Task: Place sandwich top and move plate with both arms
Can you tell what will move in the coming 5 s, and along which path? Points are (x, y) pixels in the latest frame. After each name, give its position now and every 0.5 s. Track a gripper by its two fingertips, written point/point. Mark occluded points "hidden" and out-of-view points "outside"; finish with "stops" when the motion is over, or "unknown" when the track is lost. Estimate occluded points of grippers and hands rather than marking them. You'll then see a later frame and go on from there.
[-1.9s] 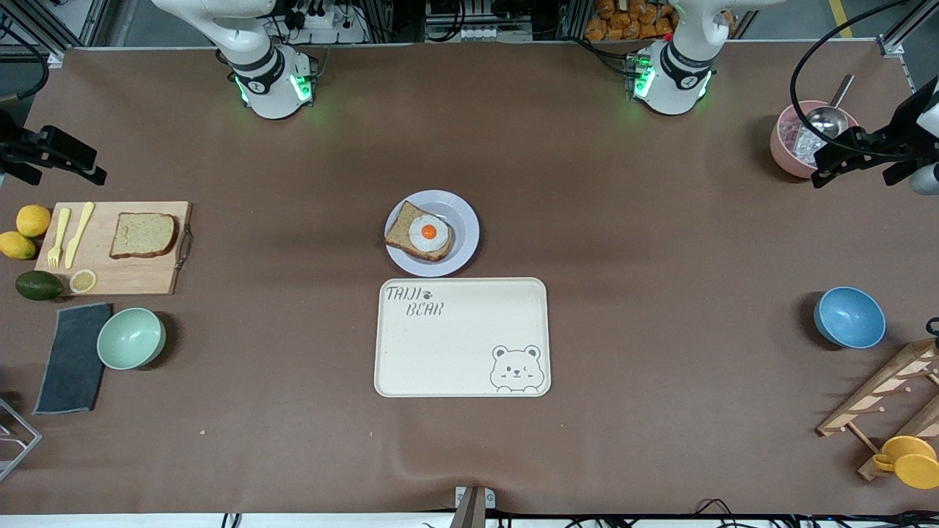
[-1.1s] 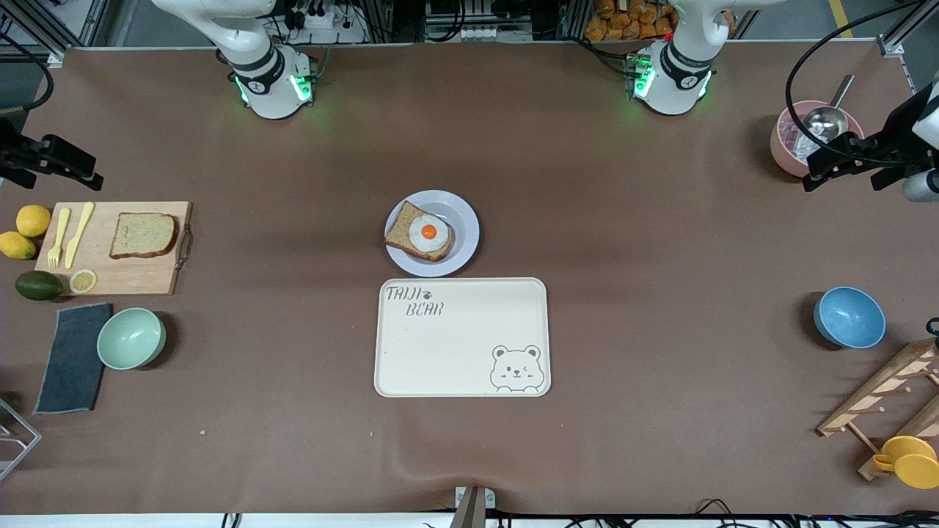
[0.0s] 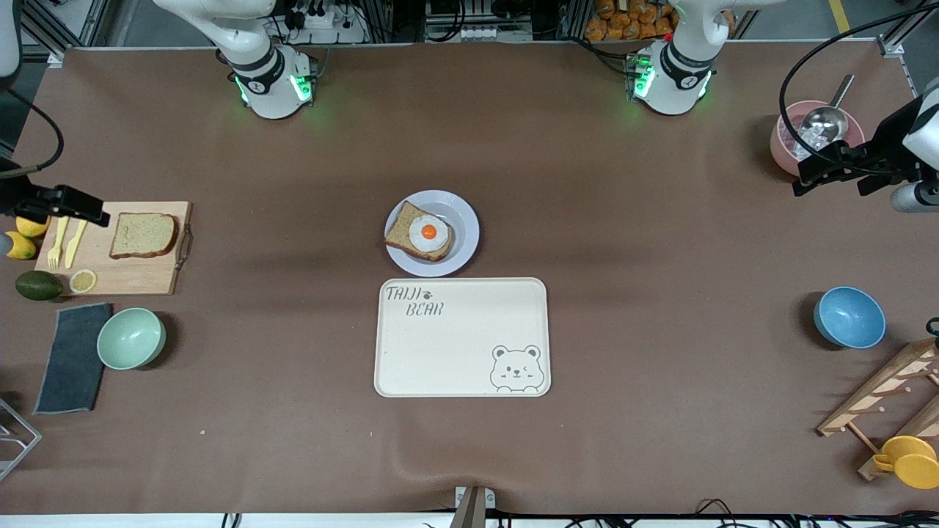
plain bread slice: (144, 235) (144, 235) (144, 235) (144, 235) (144, 235) (144, 235) (144, 235) (144, 235) (138, 235) (122, 233) (114, 234)
robot's left gripper: (797, 191)/(856, 190) (802, 193)/(860, 191) (797, 199)/(854, 196) (791, 208)/(847, 206) (790, 210)/(846, 208) (786, 211)/(842, 209) (784, 212)/(839, 211) (778, 217)/(833, 215) (766, 224)/(818, 223) (736, 241)/(783, 240) (698, 257)/(741, 256)
robot's right gripper: (48, 219)/(105, 221) (41, 245)/(92, 244) (50, 253)/(92, 250) (57, 261)/(94, 256) (78, 255)/(111, 250) (97, 244)/(127, 239) (102, 236)/(130, 232) (117, 233)/(127, 232) (115, 230)/(117, 230) (90, 227)/(91, 226) (72, 226)/(74, 225)

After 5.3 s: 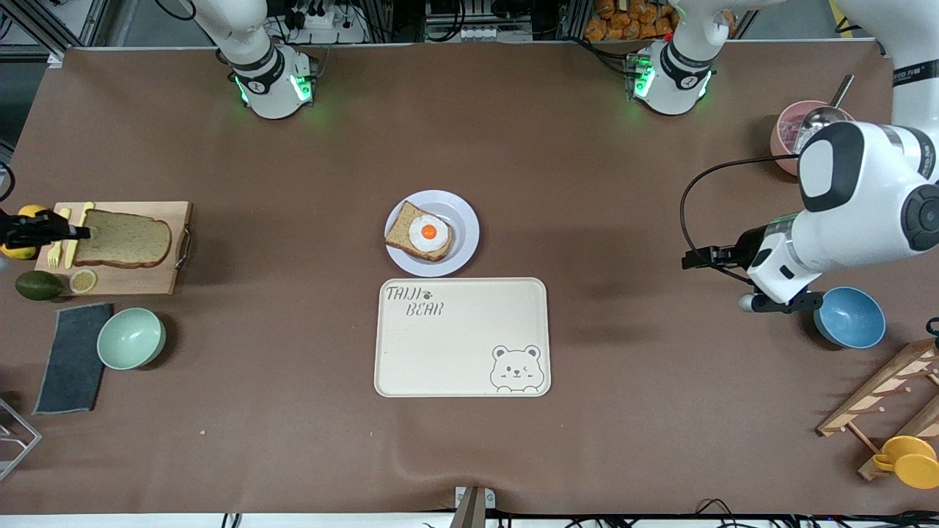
plain bread slice: (122, 239) (194, 256) (278, 261) (354, 253) (395, 234) (405, 230) stops
robot's left gripper: (685, 264)/(726, 263) (680, 266)/(719, 264) (672, 270)/(710, 267) (650, 282)/(681, 275) (649, 281)/(674, 271) (647, 277)/(666, 268) (645, 275)/(664, 266) (632, 262)/(646, 254) (606, 247)/(614, 241) (558, 239)/(565, 231) (510, 230)/(520, 226)
robot's right gripper: (88, 235)/(89, 234) (157, 253)/(158, 252) (243, 255)/(245, 254) (323, 247)/(325, 247) (372, 220)/(374, 220) (389, 220)/(391, 220) (373, 223)/(394, 222) (275, 249)/(314, 247) (156, 241)/(204, 236) (59, 205)/(113, 202) (46, 193)/(101, 192)

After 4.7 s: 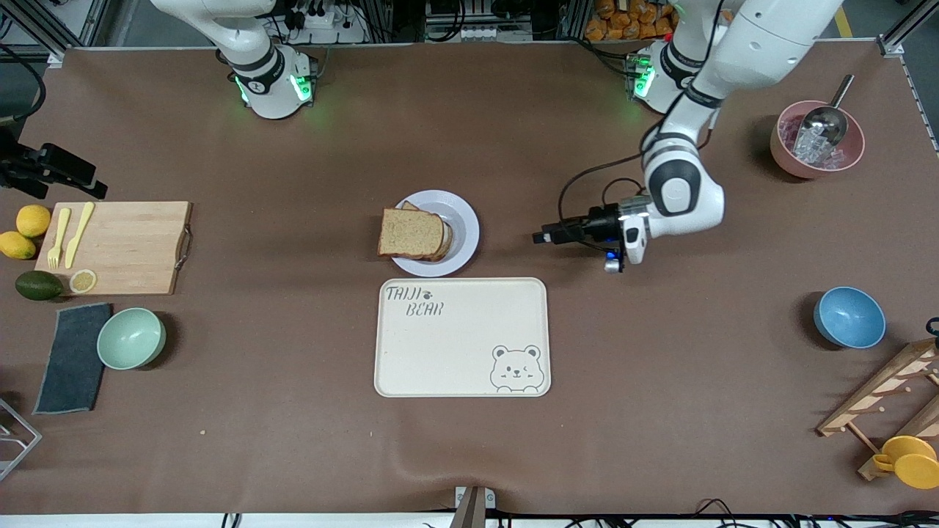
plain bread slice: (411, 233) (411, 233) (411, 233) (407, 232) (406, 232) (406, 233) (406, 240) (405, 251) (405, 255) (420, 274) (453, 312)
white round plate: (431, 233) (431, 233) (431, 233) (429, 233) (428, 233) (428, 233) (428, 236) (428, 241) (429, 246) (446, 266) (479, 302)
bread slice with egg topping: (418, 232) (418, 232) (418, 232) (415, 232) (415, 232) (414, 233) (414, 237) (414, 243) (415, 248) (430, 268) (461, 304)
robot's left gripper: (536, 239)/(544, 230) (506, 230)/(516, 230) (478, 234)/(487, 236) (465, 235)/(473, 238) (468, 237)/(476, 241) (460, 232)/(466, 235) (463, 236)/(464, 236) (463, 241)/(464, 242) (467, 248)/(467, 249) (473, 257)/(474, 257) (517, 294)/(518, 295)
robot's right gripper: (48, 194)/(103, 193) (38, 185)/(96, 186) (28, 184)/(88, 185) (28, 183)/(90, 178) (40, 177)/(100, 171) (43, 171)/(103, 165) (42, 171)/(102, 165) (42, 171)/(102, 165) (45, 171)/(104, 164) (48, 170)/(109, 163) outside/(57, 156)

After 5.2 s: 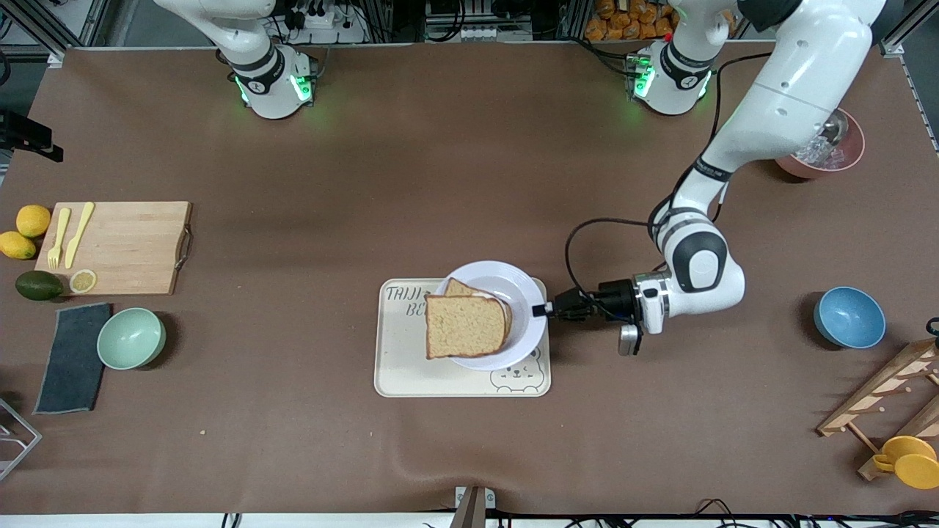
plain bread slice: (465, 326) (479, 349) (486, 345) stops
white round plate: (491, 315) (499, 336) (506, 334) stops
bread slice with egg topping: (472, 317) (483, 337) (492, 334) stops
robot's left gripper: (531, 311)/(532, 312) (539, 333)/(539, 334) (545, 331)/(545, 332) (548, 327)/(551, 332) (557, 322)/(561, 329) (590, 321)/(594, 327) (625, 321)/(633, 327) (670, 313)/(683, 320) (742, 297)/(765, 302) (788, 232)/(822, 236) (800, 196)/(864, 202)
robot's right gripper: outside/(59, 156) outside/(60, 153) outside/(60, 153) (12, 163)/(73, 155) (6, 164)/(67, 156) (12, 168)/(74, 158) (3, 166)/(66, 157) (15, 168)/(79, 158) (18, 171)/(81, 162) (11, 170)/(73, 166) (9, 169)/(71, 167)

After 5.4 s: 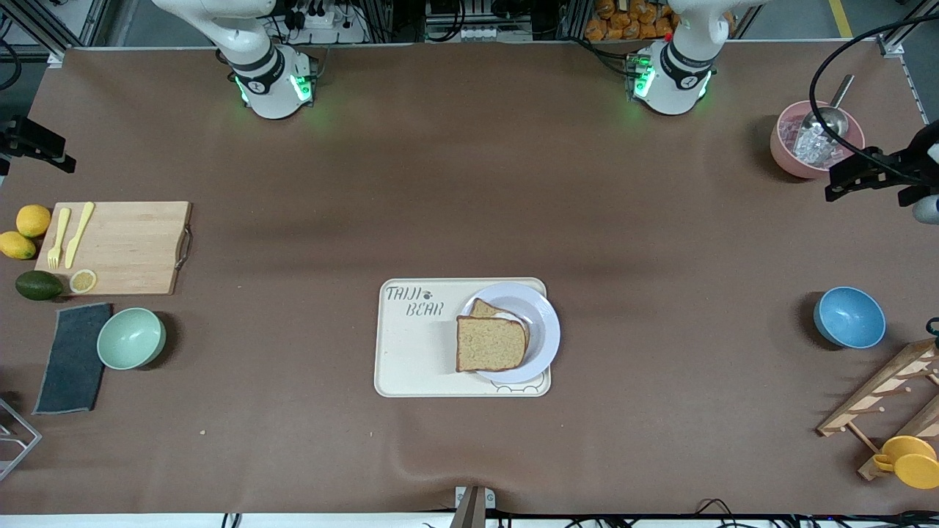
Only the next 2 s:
robot's left gripper: (828, 196)/(895, 200) (848, 190)/(917, 192) (814, 179)/(883, 180) (827, 181)/(895, 180) (818, 176)/(884, 176)

